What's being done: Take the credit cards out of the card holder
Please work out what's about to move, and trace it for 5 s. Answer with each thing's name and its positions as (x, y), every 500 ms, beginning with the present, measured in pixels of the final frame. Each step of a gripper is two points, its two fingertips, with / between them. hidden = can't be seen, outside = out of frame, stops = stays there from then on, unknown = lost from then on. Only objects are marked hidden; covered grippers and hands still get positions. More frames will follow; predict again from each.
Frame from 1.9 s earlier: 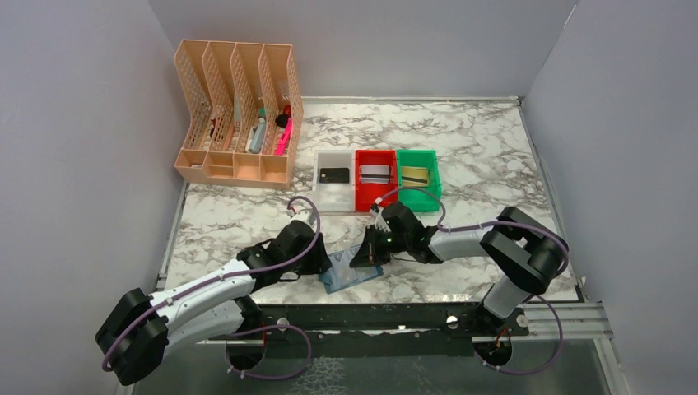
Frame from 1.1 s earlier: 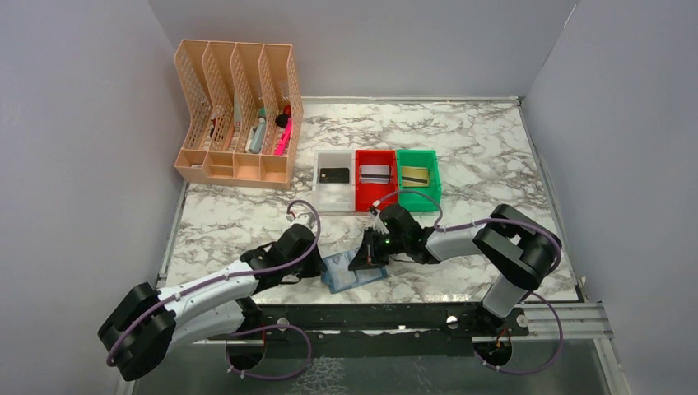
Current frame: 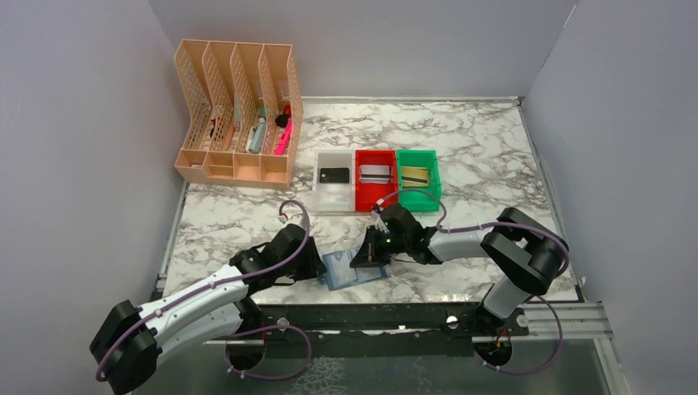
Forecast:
silver credit card: (358, 266) (359, 261) (359, 259) (359, 259) (358, 256) (357, 253) (357, 250) (378, 235) (396, 209) (385, 174) hidden
robot's left gripper: (318, 270)/(326, 269) (322, 259)/(330, 258) (341, 249)/(350, 249) (346, 249)/(353, 250) (343, 264)/(344, 264) (344, 264)/(344, 264) (337, 263)/(338, 263) (335, 258)/(338, 258) (331, 251)/(339, 251) (322, 248)/(336, 248) (319, 248)/(334, 248)
robot's right gripper: (352, 264)/(352, 264) (358, 258)/(358, 258) (360, 255)/(360, 255) (362, 253)/(362, 253) (357, 258)/(357, 258) (353, 259)/(353, 259) (359, 248)/(359, 248) (379, 236)/(379, 236) (396, 211)/(396, 211) (391, 179)/(391, 179) (377, 168)/(377, 168)

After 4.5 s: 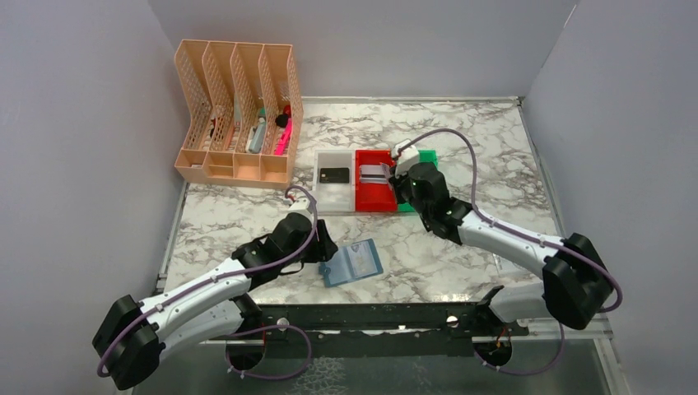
robot's left gripper: (322, 247)/(336, 248) (319, 248)/(334, 248) (315, 249)/(332, 249) (313, 250)/(331, 250) (313, 250)/(330, 251) (313, 251)/(330, 251) (318, 247)/(336, 247) (338, 247)/(354, 248) (346, 254)/(358, 254) (346, 258)/(356, 258) (349, 259)/(355, 259)
robot's right gripper: (390, 178)/(390, 178) (377, 168)/(377, 168) (377, 166)/(377, 166) (374, 168)/(374, 168) (376, 170)/(376, 168) (377, 177)/(379, 169) (371, 170)/(376, 159) (371, 204)/(389, 194) (374, 241)/(381, 241) (370, 255)/(374, 255) (369, 256)/(371, 256)

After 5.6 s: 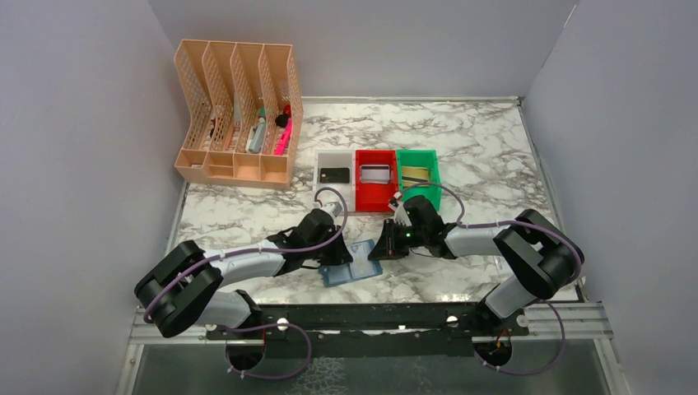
silver credit card: (362, 259) (361, 260) (359, 260) (357, 262) (356, 262) (354, 263) (353, 263) stops
robot's left gripper: (351, 260)/(352, 260) (349, 260)/(353, 260) (348, 261)/(350, 261) (347, 262)/(348, 262) (346, 261)/(347, 261) (343, 259)/(347, 259) (342, 261)/(351, 261) (345, 263)/(347, 263) (340, 262)/(340, 262) stops
robot's right gripper: (369, 258)/(371, 258) (369, 258)/(371, 258) (370, 257)/(372, 257) (366, 252)/(369, 252) (362, 257)/(366, 256) (362, 255)/(365, 255) (361, 255)/(364, 255) (360, 254)/(363, 255) (361, 254)/(364, 254) (357, 250)/(365, 249) (353, 261)/(359, 261)

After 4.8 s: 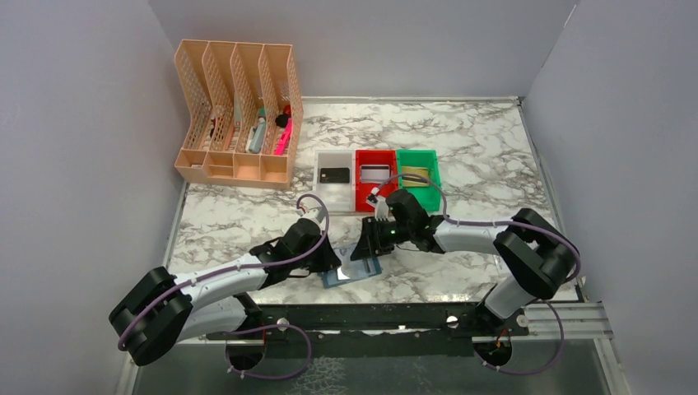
silver credit card: (348, 263) (348, 263) (348, 263) (348, 262) (348, 261) (346, 259) (339, 254) (337, 248) (347, 242) (357, 238) (362, 239)
robot's left gripper: (338, 263)/(340, 262) (341, 264)/(347, 263) (340, 263)/(342, 263) (341, 260)/(341, 260) (344, 262)/(346, 261) (344, 258)/(344, 258) (338, 253)/(338, 253) (336, 247)/(336, 247) (343, 243)/(343, 243) (356, 238)/(356, 238) (360, 240)/(360, 240)
robot's right gripper: (352, 258)/(359, 256) (353, 261)/(358, 261) (354, 260)/(359, 260) (355, 259)/(361, 259) (356, 259)/(360, 259) (356, 259)/(360, 259) (358, 256)/(363, 256) (364, 247)/(371, 247) (379, 241)/(390, 244) (370, 242)/(374, 243) (369, 242)/(370, 241)

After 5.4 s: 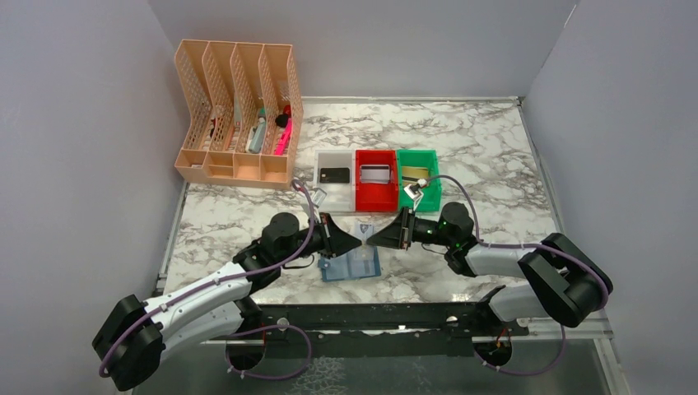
silver credit card: (364, 241) (364, 241) (364, 240) (364, 242) (370, 221) (378, 190) (382, 164) (373, 167) (368, 172) hidden hidden
robot's left gripper: (361, 242)/(361, 242) (362, 242)/(362, 242) (361, 241)/(361, 241) (359, 242)/(362, 243) (342, 240)/(362, 242) (330, 242)/(353, 242) (323, 245)/(348, 244) (321, 240)/(347, 240) stops
robot's right gripper: (368, 242)/(369, 241) (368, 243)/(369, 242) (369, 245)/(369, 244) (369, 245)/(369, 245) (371, 239)/(371, 239) (392, 201)/(392, 201) (385, 168)/(385, 168) (379, 162)/(379, 162) (381, 167)/(381, 167) (379, 173)/(381, 169) (379, 176)/(383, 170)

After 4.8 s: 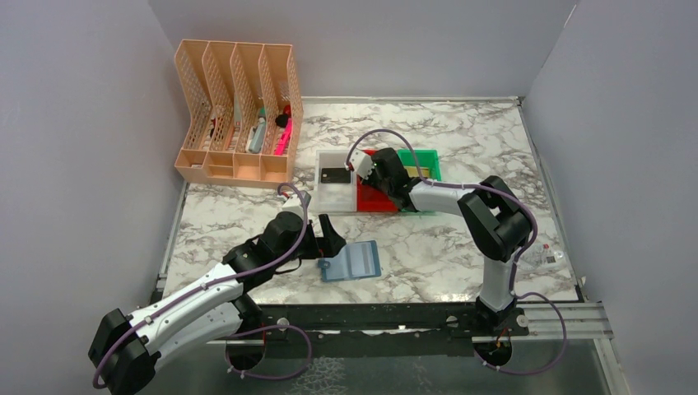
robot's left gripper: (318, 242)/(344, 241) (318, 243)/(344, 242) (318, 242)/(344, 242) (317, 242)/(343, 241) (317, 241)/(342, 240) (317, 241)/(342, 240) (317, 242)/(342, 241) (316, 243)/(342, 242) (316, 246)/(342, 244) (313, 256)/(338, 253) (313, 260)/(334, 258)
robot's right gripper: (379, 176)/(383, 170) (376, 178)/(381, 171) (376, 170)/(382, 165) (370, 184)/(375, 182) (371, 190)/(376, 189) (370, 182)/(376, 181) (369, 180)/(376, 180) (368, 180)/(376, 180) (369, 205)/(377, 204) (370, 251)/(377, 251) (366, 254)/(372, 254)

